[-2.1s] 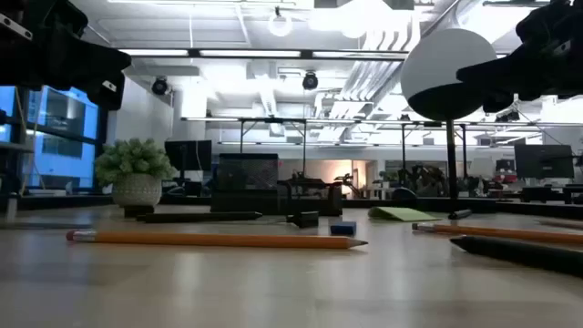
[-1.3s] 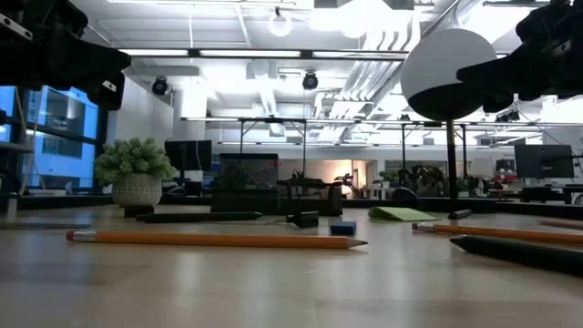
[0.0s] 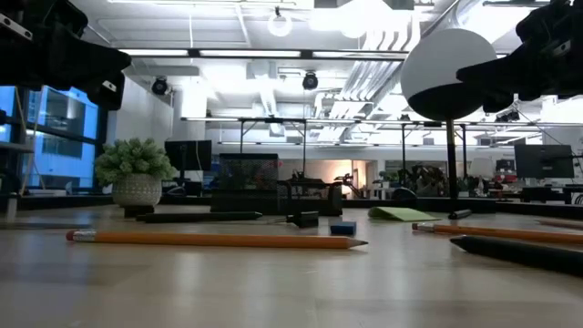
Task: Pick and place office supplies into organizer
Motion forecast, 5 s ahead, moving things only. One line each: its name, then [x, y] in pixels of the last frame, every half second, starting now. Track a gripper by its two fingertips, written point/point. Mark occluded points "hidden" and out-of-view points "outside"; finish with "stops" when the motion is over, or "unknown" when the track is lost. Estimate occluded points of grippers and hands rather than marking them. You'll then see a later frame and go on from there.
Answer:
robot's left gripper: [129, 52]/[129, 52] [129, 52]/[129, 52] [125, 46]/[125, 46] [130, 46]/[130, 45] [151, 43]/[151, 43] [147, 6]/[147, 6] [156, 26]/[155, 26] stops
robot's right gripper: [456, 76]/[456, 76] [456, 76]/[456, 76] [456, 72]/[456, 72] [454, 74]/[454, 74] [441, 91]/[441, 92] [412, 136]/[414, 138] [406, 196]/[414, 203] [399, 205]/[409, 215] [403, 208]/[406, 211] [396, 203]/[396, 204] [393, 202]/[401, 211]

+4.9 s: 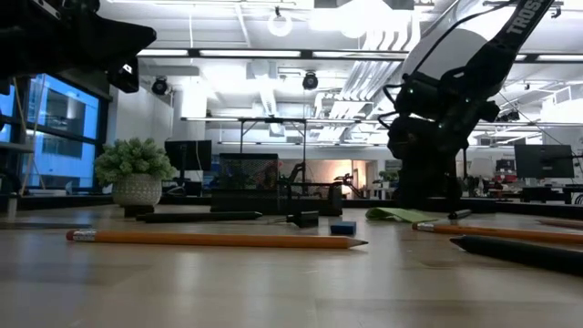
green sticky note pad: [401, 215] [401, 215] [398, 215] [398, 215] [398, 215] [408, 217] [417, 215] [396, 202] [338, 179] [310, 180] [308, 191]
robot's left gripper: [155, 27]/[155, 27] [155, 28]/[155, 28] [155, 27]/[155, 26] [156, 27]/[155, 27] [156, 27]/[155, 27] [158, 31]/[157, 31] [161, 44]/[161, 43] [161, 44]/[161, 44] [160, 40]/[159, 40] [160, 34]/[159, 34] [160, 34]/[159, 34]
robot's right gripper: [394, 201]/[399, 209] [395, 197]/[403, 210] [397, 203]/[402, 211] [398, 200]/[405, 211] [393, 203]/[398, 211] [399, 221]/[404, 233] [416, 226]/[416, 227] [349, 144]/[349, 144] [325, 139]/[325, 139] [316, 170]/[316, 170] [317, 176]/[323, 182]

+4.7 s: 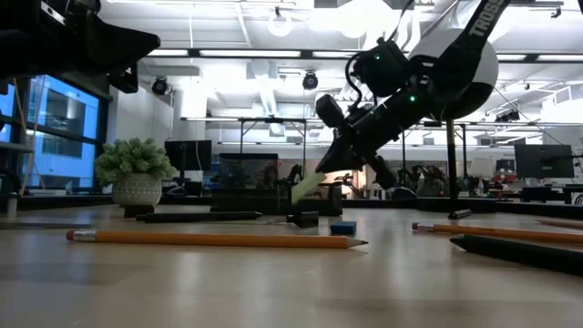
green sticky note pad: [308, 187] [308, 194] [309, 201] [309, 206] [309, 206] [309, 206] [309, 206] [309, 206] [309, 206] hidden [309, 206]
black binder clip: [302, 220] [302, 220] [302, 220] [302, 220] [302, 220] [302, 220] [302, 220] [302, 220] [301, 220] [299, 213] [289, 181]
robot's left gripper: [160, 35]/[159, 34] [160, 34]/[159, 34] [160, 34]/[159, 33] [157, 44]/[157, 44] [164, 73]/[164, 73] [177, 54]/[177, 53] [185, 56]/[185, 56] [185, 72]/[185, 72] [189, 59]/[189, 59] stops
robot's right gripper: [315, 171]/[316, 171] [310, 167]/[321, 178] [297, 143]/[305, 157] [323, 109]/[328, 116] [334, 117]/[337, 123] [332, 117]/[333, 125] [299, 193]/[305, 191] [285, 191]/[308, 196] [291, 231]/[313, 228] [300, 231]/[316, 228] [271, 165]/[280, 164]

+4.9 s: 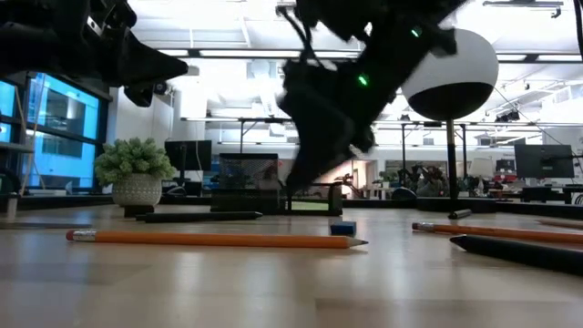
black binder clip: [292, 186] [273, 161] [254, 136] [252, 180] [251, 207] stops
robot's left gripper: [188, 61]/[188, 61] [188, 61]/[188, 61] [188, 62]/[188, 62] [188, 65]/[187, 65] [188, 62]/[188, 62] [186, 66]/[186, 66] [184, 115]/[184, 112] [163, 170]/[177, 161] [125, 171]/[149, 177] [142, 185]/[172, 187] [127, 204]/[157, 207]
robot's right gripper: [285, 187]/[294, 186] [256, 137]/[263, 134] [249, 137]/[261, 134] [248, 145]/[258, 149] [221, 135]/[227, 136] [198, 158]/[203, 160] [210, 163]/[214, 164] [267, 98]/[266, 100] [306, 158]/[302, 157] [300, 152]/[296, 151] [299, 150]/[295, 151]

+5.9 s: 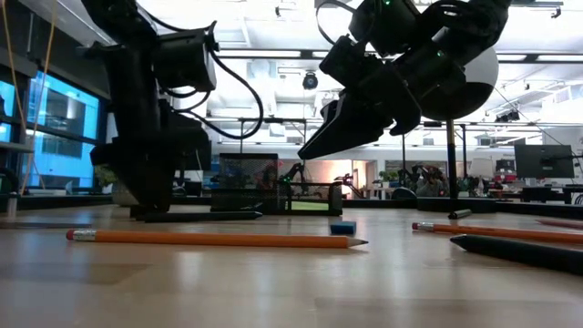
black binder clip: [145, 211] [166, 210] [166, 210] [166, 210] [166, 210] [169, 205] [206, 171] [250, 142] [243, 160] [241, 182] [242, 202]
robot's left gripper: [155, 207]/[166, 207] [193, 182]/[196, 180] [164, 181]/[171, 180] [160, 183]/[184, 179] [154, 210]/[174, 212] [162, 210]/[172, 211] [211, 156]/[215, 158] [243, 138]/[246, 142] [238, 152]/[241, 157] [237, 151]/[242, 158] [194, 152]/[195, 162]

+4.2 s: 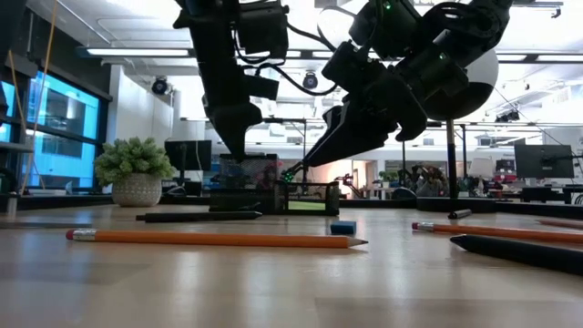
black binder clip: [240, 167] [242, 192] [242, 202] stops
black pen: [199, 217] [199, 217] [199, 217] [199, 217] [199, 217] [199, 217] [202, 217] [207, 195] [217, 157] [237, 113] [241, 125]
robot's left gripper: [238, 151]/[241, 156] [233, 154]/[240, 162] [176, 149]/[174, 158] [224, 99]/[221, 94] [234, 5]/[229, 0] [166, 28]/[165, 26] [156, 7]/[155, 7] outside outside outside outside
robot's right gripper: [308, 162]/[303, 162] [308, 162]/[303, 162] [302, 154]/[298, 155] [310, 156]/[307, 160] [257, 108]/[259, 113] [199, 176]/[201, 176] [199, 229]/[200, 225] [204, 227]/[205, 226] [210, 153]/[211, 153] [222, 101]/[223, 101] [233, 119]/[234, 119]

